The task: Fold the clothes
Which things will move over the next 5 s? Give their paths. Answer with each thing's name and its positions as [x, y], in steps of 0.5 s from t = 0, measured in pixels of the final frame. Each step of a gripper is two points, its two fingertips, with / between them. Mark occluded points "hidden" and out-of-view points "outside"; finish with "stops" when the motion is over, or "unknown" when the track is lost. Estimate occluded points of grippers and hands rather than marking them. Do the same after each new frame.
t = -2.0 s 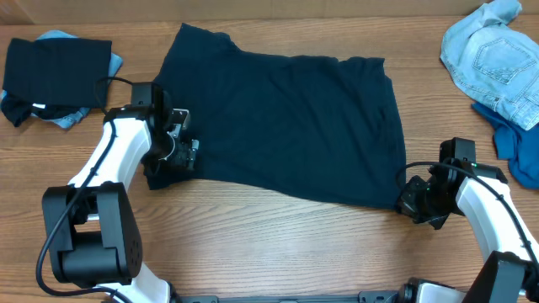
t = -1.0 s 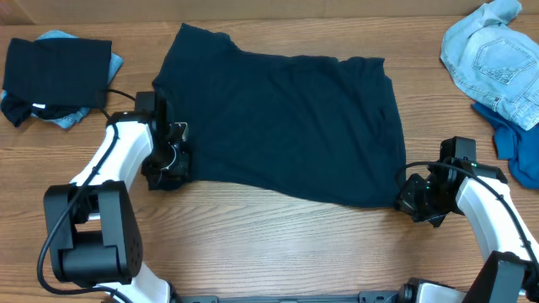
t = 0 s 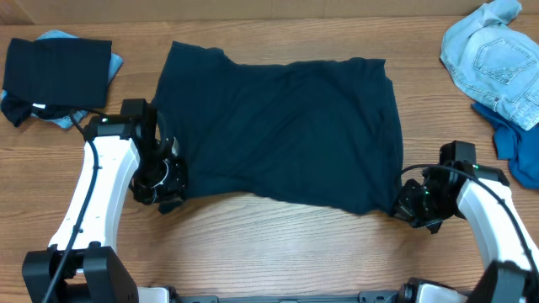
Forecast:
dark teal shirt: [278, 130] [276, 138] [275, 142] [275, 139] [275, 134] [275, 129] stops
robot's left gripper: [182, 199]/[182, 198] [165, 212]/[165, 212] [162, 213]/[162, 213] [169, 185]/[170, 185] [172, 173]/[173, 173] [173, 165]/[175, 164] [169, 151]/[175, 150] [176, 154]/[182, 153] [201, 156]/[207, 156] [194, 172]/[206, 172] [194, 157]/[195, 157]
robot's right gripper: [393, 215]/[393, 215] [399, 213]/[399, 213] [400, 215]/[400, 215] [402, 203]/[403, 203] [398, 195]/[398, 195] [398, 156]/[398, 156] [392, 142]/[407, 153] [381, 151]/[385, 154] [370, 149]/[372, 150] [361, 143]/[363, 145] [364, 165]/[364, 165]

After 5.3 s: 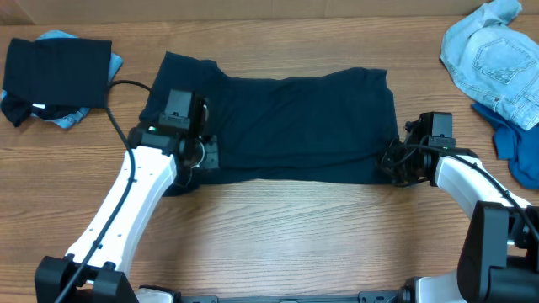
robot's left gripper: [205, 159]/[207, 159] [203, 160]/[213, 159] [195, 172]/[202, 170] [147, 166]/[159, 163] [170, 161]/[188, 156] [171, 161]/[186, 158] [178, 165]/[181, 165] [164, 133]/[164, 133] [152, 127]/[159, 127] [149, 146]/[159, 146] [180, 168]/[192, 163]

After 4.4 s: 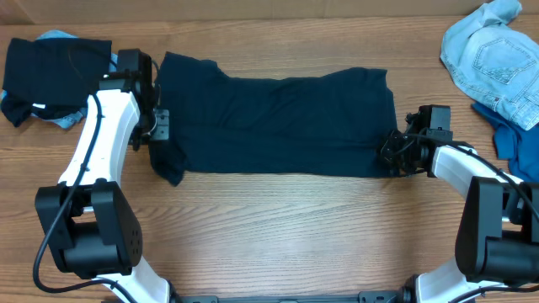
robot's left gripper: [146, 142]/[155, 141] [179, 164]/[191, 160] [175, 173]/[185, 169] [163, 160]/[181, 153] [167, 166]/[184, 159] [168, 161]/[185, 154] [176, 170]/[176, 170] [143, 163]/[144, 162] [125, 167]/[134, 163] [118, 167]/[129, 163] [115, 167]/[128, 162]
robot's right gripper: [377, 152]/[377, 152] [377, 153]/[377, 153] [377, 153]/[377, 153] [377, 153]/[377, 153] [377, 153]/[377, 153] [377, 153]/[377, 153] [377, 153]/[377, 153] [377, 153]/[377, 153] [377, 153]/[377, 153] [380, 153]/[381, 154] [392, 143]/[403, 154]

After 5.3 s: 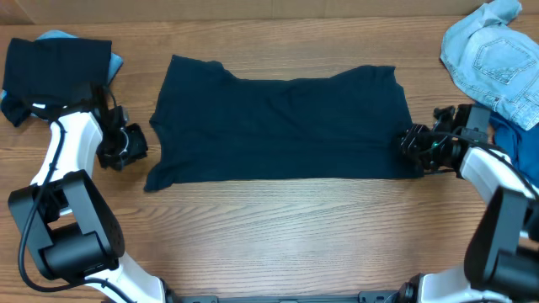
robot's left gripper: [137, 160]/[147, 155] [169, 150]/[182, 146] [182, 162]/[189, 161] [164, 153]/[186, 151] [181, 174]/[202, 170] [185, 168]/[207, 165] [184, 174]/[205, 170] [186, 181]/[201, 179] [185, 196]/[197, 194] [164, 194]/[182, 189] [167, 191]/[186, 186]
robot's right gripper: [393, 137]/[405, 148] [401, 138]/[411, 147] [387, 160]/[402, 173] [384, 163]/[400, 179] [395, 154]/[407, 166] [395, 141]/[395, 141] [387, 160]/[387, 160] [383, 175]/[383, 175] [389, 194]/[389, 194] [394, 172]/[395, 173] [390, 177]/[390, 178]

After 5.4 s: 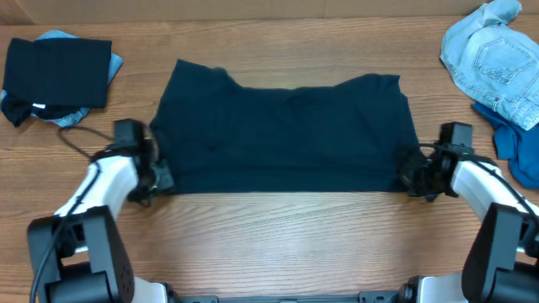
robot's left gripper: [152, 192]/[168, 185] [146, 194]/[160, 186] [148, 184]/[165, 175] [171, 159]/[193, 156] [187, 158]/[206, 156] [182, 143]/[199, 141] [172, 137]/[194, 133] [178, 83]/[214, 78] [172, 70]/[209, 65] [183, 79]/[214, 72] [183, 77]/[214, 69]
robot's right gripper: [404, 180]/[404, 180] [402, 169]/[413, 181] [394, 161]/[406, 171] [368, 155]/[381, 162] [368, 159]/[381, 166] [368, 162]/[381, 170] [366, 151]/[388, 163] [374, 90]/[401, 103] [395, 75]/[420, 89] [392, 76]/[416, 88] [377, 84]/[396, 92]

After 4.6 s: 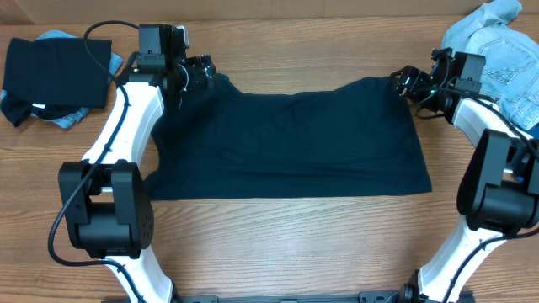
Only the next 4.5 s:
robot's left gripper: [183, 78]/[214, 70] [183, 77]/[214, 70] [183, 76]/[214, 68] [184, 94]/[209, 84] [181, 93]/[206, 84] [176, 88]/[200, 77] [167, 86]/[191, 73] [167, 88]/[191, 76] [181, 86]/[196, 80] [188, 86]/[188, 86]
robot's right gripper: [391, 78]/[413, 90] [376, 86]/[390, 93] [385, 91]/[386, 91] [379, 90]/[380, 91] [378, 91]/[379, 92] [374, 91]/[376, 92] stops

